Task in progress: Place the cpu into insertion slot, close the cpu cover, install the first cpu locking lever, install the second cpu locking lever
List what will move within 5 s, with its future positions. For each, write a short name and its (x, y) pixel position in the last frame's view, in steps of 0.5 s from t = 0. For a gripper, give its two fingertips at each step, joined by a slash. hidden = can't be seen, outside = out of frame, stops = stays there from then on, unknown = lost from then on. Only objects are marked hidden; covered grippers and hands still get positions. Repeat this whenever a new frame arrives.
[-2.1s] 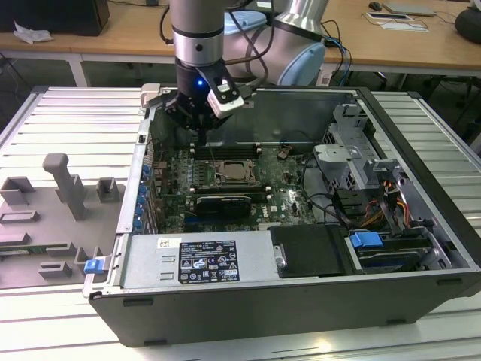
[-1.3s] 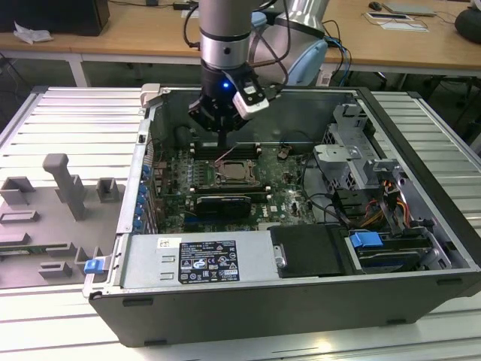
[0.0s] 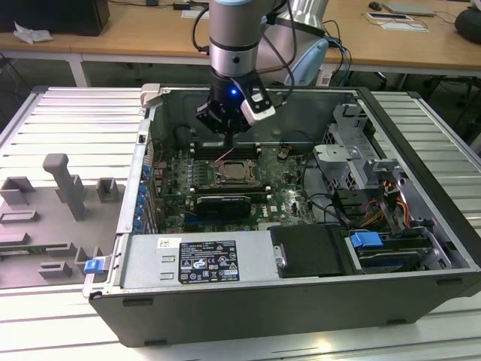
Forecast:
gripper: (229, 147)/(228, 147) (231, 147)/(231, 147) (234, 149)/(234, 149) (236, 150)/(236, 150) (238, 152)/(238, 152) (240, 155)/(239, 155) (240, 156)/(240, 156) stops

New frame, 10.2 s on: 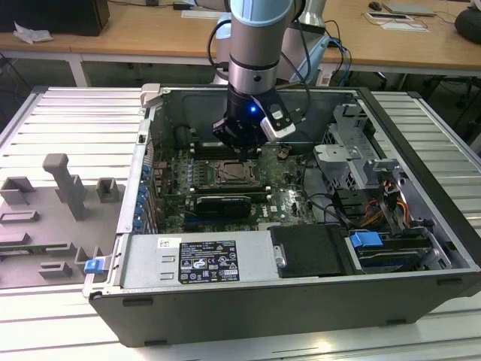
gripper: (243, 162)/(243, 162) (244, 160)/(244, 160) (244, 162)/(244, 162) (245, 170)/(245, 170) (246, 175)/(246, 175) (243, 178)/(242, 178) (233, 180)/(232, 180) (228, 183)/(227, 183) (223, 184)/(222, 184) (219, 185)/(219, 185) (219, 186)/(218, 186)

